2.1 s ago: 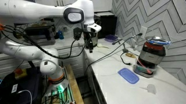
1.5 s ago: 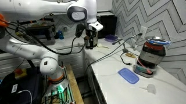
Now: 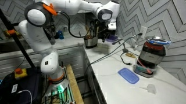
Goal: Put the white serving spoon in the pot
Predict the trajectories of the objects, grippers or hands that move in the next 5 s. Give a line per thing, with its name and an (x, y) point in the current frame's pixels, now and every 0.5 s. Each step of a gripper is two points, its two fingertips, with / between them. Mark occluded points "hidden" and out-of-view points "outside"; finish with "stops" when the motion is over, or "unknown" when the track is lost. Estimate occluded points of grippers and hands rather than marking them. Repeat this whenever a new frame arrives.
white serving spoon: (103, 46) (103, 46) (103, 46) (103, 46) (103, 46) (103, 46) (103, 46) (103, 46) (104, 45) (107, 41) (107, 36)
gripper: (104, 42)/(108, 39) (101, 45)/(106, 43) (101, 46)/(105, 44) (101, 47)/(103, 44) (101, 46)/(104, 43) (102, 47)/(104, 45) (102, 48)/(104, 46) (103, 47)/(103, 46) (105, 47)/(105, 46) (108, 43)/(109, 42) (106, 37)/(108, 36)

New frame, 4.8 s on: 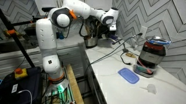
white serving spoon: (108, 38) (106, 34) (106, 34) (105, 32) (104, 29) (100, 24) (97, 20) (95, 20) (93, 24) (93, 27) (93, 29)
gripper: (107, 40)/(109, 39) (105, 35)/(106, 34) (104, 36)/(106, 35) (104, 36)/(106, 35) (103, 30)/(105, 29) (98, 27)/(100, 26) (96, 22)/(98, 21) (96, 22)/(98, 21) (93, 25)/(95, 24) (92, 27)/(94, 26) (93, 31)/(95, 31)

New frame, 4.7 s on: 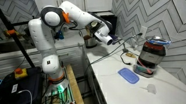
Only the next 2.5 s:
white serving spoon: (93, 28) (93, 30) (93, 31) (94, 33) (93, 34) (92, 35)
gripper: (93, 29)/(95, 28) (93, 32)/(95, 31) (94, 32)/(96, 32) (93, 34)/(96, 33) (92, 34)/(98, 32) (94, 35)/(100, 34)

